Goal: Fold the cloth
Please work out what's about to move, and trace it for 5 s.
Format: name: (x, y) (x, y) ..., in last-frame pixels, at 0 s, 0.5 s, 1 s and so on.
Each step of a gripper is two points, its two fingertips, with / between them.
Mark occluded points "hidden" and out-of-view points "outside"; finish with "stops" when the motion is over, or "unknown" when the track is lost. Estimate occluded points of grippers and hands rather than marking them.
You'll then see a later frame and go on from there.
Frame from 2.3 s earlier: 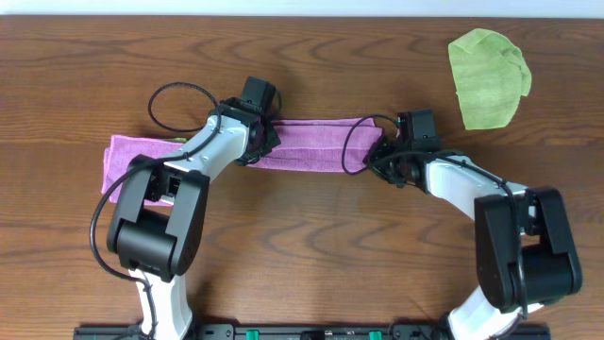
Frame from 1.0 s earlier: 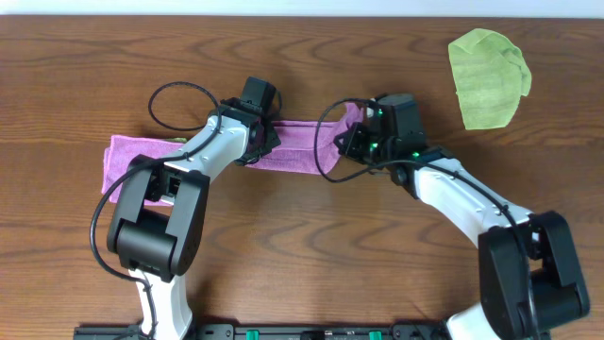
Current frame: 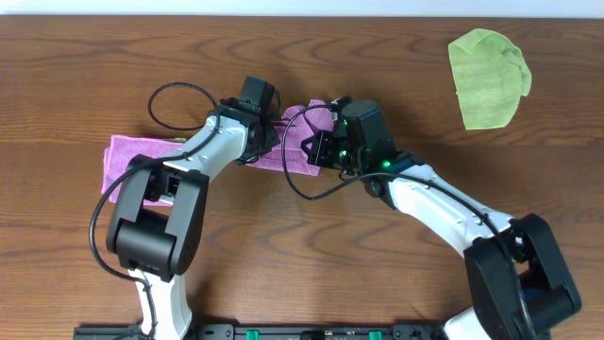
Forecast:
purple cloth: (286, 142) (281, 142) (277, 142) (272, 143) stops
robot's left gripper: (260, 147)/(260, 146) (248, 144)/(249, 144) (244, 125)/(245, 124) (220, 113)/(221, 112) (203, 106)/(204, 105) (199, 105)/(200, 104) (199, 105)/(200, 104) (199, 105)/(200, 104) (204, 112)/(204, 111) (203, 103)/(204, 102) (210, 105)/(211, 105)
robot's right gripper: (302, 145)/(302, 145) (302, 141)/(302, 141) (286, 136)/(286, 136) (268, 139)/(268, 139) (246, 145)/(246, 145) (239, 150)/(249, 151) (226, 157)/(243, 156) (252, 130)/(265, 132) (308, 117)/(346, 111) (335, 151)/(383, 143) (394, 214)/(442, 216)

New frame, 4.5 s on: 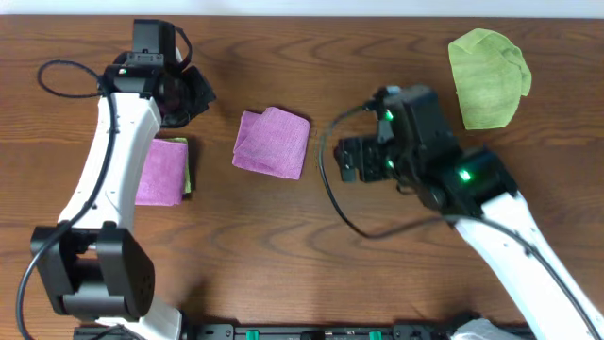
robot's left gripper: (203, 103)/(204, 102) (210, 105)/(211, 105) (216, 123)/(217, 122) (202, 151)/(203, 151) (226, 186)/(230, 172) (233, 186)/(238, 152) (243, 181)/(249, 147) (248, 173)/(256, 143) (241, 169)/(247, 149) stops
robot's right gripper: (335, 151)/(383, 143) (394, 214)/(442, 216) (432, 212)/(479, 228) stops

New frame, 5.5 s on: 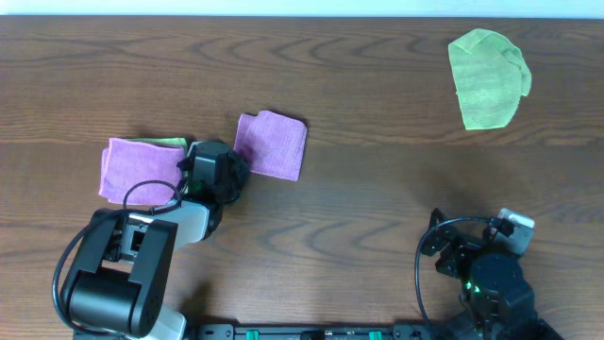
purple cloth: (270, 145) (281, 145) (283, 152) (275, 160) (259, 162) (216, 143) (199, 132) (188, 122) (176, 112) (170, 124) (169, 131)
robot's left gripper: (242, 163)/(243, 162) (255, 157)/(255, 156) (254, 157)/(255, 156) (248, 157)/(249, 157) (231, 148)/(231, 147) (196, 129)/(196, 129) (176, 93)/(177, 92) (161, 95)/(161, 94) (156, 98)/(156, 97) (150, 112)/(151, 111) (143, 118)/(144, 117)

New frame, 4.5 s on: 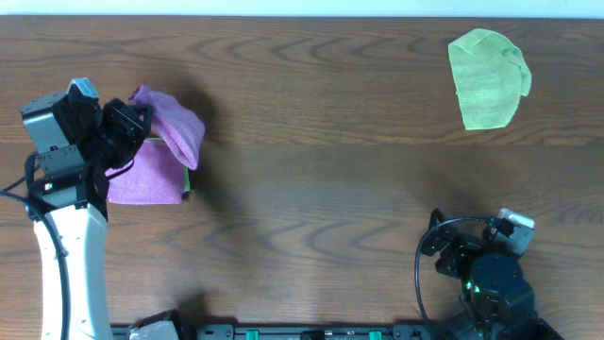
purple cloth: (170, 124) (169, 131) (167, 138) (164, 142) (160, 147) (158, 154) stops
robot's left gripper: (150, 110)/(150, 109) (144, 117)/(144, 116) (143, 126)/(143, 125) (125, 137)/(126, 136) (120, 151)/(121, 150) (121, 169)/(121, 168) (103, 189)/(112, 172) (105, 169)/(115, 151) (128, 128)/(155, 102) (126, 112)/(161, 96) (148, 140)/(197, 141)

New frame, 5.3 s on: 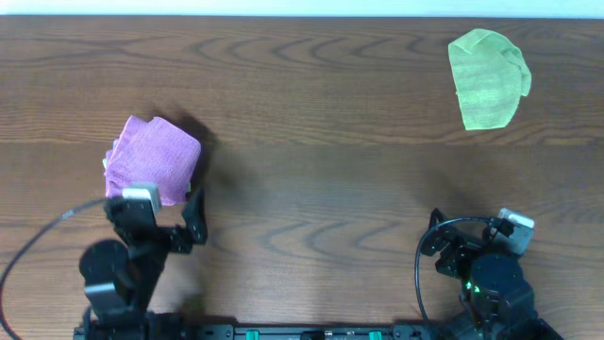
robot's left gripper: (152, 190)/(201, 192) (155, 238)/(203, 241) (165, 244)/(211, 249) (162, 240)/(209, 245) (157, 239)/(204, 245) stops
robot's right gripper: (435, 211)/(482, 228) (435, 211)/(482, 228) (435, 211)/(482, 228) (435, 211)/(482, 228) (435, 211)/(482, 228) (435, 211)/(482, 228) (427, 227)/(475, 233) stops

